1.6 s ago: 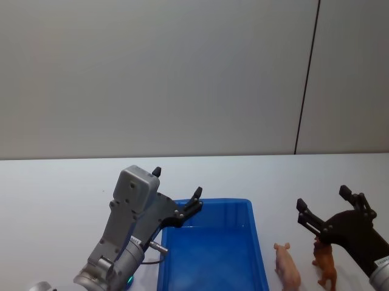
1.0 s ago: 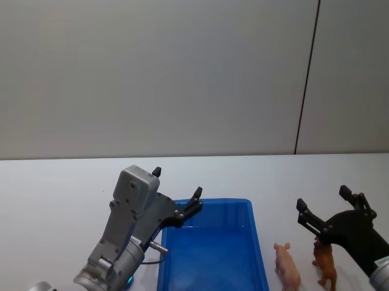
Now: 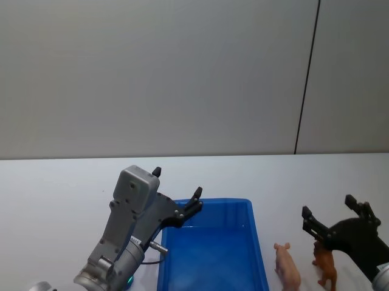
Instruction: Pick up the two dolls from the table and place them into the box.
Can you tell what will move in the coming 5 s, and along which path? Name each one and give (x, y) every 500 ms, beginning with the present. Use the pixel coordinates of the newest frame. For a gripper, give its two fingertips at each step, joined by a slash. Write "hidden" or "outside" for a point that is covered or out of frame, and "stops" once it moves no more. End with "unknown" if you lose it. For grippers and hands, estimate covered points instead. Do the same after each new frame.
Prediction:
brown toy lion: (325, 261) (325, 261) (325, 261) (326, 260) (327, 259) (330, 249) (318, 231) (283, 246) (242, 270) (209, 289) (208, 290)
robot's right gripper: (305, 211)/(346, 200) (312, 234)/(353, 224) (312, 253)/(351, 244) (309, 264)/(345, 255) (318, 267)/(337, 262) (328, 259)/(340, 256) (319, 239)/(331, 236) (279, 229)/(291, 224) (229, 231)/(241, 223) (204, 240)/(230, 221) (219, 236)/(253, 215)

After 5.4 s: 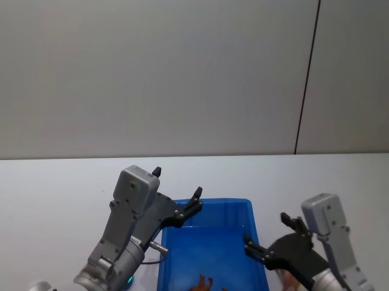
pink toy pig: (287, 268) (287, 268) (287, 268) (288, 266) (289, 263) (289, 258) (282, 237) (258, 216) (227, 239) (202, 256) (202, 256)
robot's right gripper: (246, 236)/(282, 218) (267, 250)/(304, 233) (269, 267)/(306, 250) (269, 278)/(305, 262) (276, 272)/(298, 264) (280, 259)/(294, 255) (273, 239)/(287, 234) (248, 218)/(262, 212) (225, 216)/(243, 207) (214, 223)/(248, 205) (241, 214)/(277, 200)

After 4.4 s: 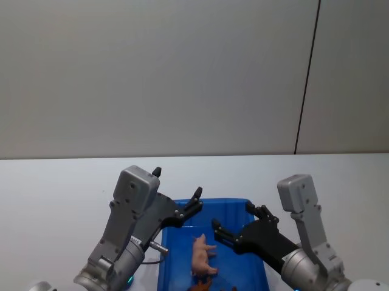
blue toy duck: (120, 274) (120, 274) (120, 274) (120, 274) (120, 274) (120, 274) (120, 274) (120, 274) (116, 273) (120, 263) (137, 239)
robot's left gripper: (158, 170)/(197, 190) (158, 170)/(197, 190) (158, 170)/(197, 190) (158, 171)/(197, 190) (141, 181)/(180, 197) (112, 208)/(151, 220) (96, 233)/(135, 243) (96, 249)/(131, 257) (106, 256)/(124, 260) (109, 255)/(119, 257) (116, 224)/(124, 226)
robot's right gripper: (214, 222)/(245, 206) (233, 216)/(269, 201) (269, 212)/(308, 201) (283, 212)/(323, 203) (287, 212)/(327, 203) stops

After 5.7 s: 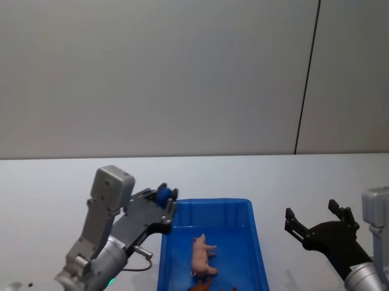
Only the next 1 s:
blue toy duck: (162, 205) (172, 239) (181, 267)
robot's left gripper: (165, 188)/(172, 192) (197, 177)/(220, 192) (204, 171)/(238, 196)

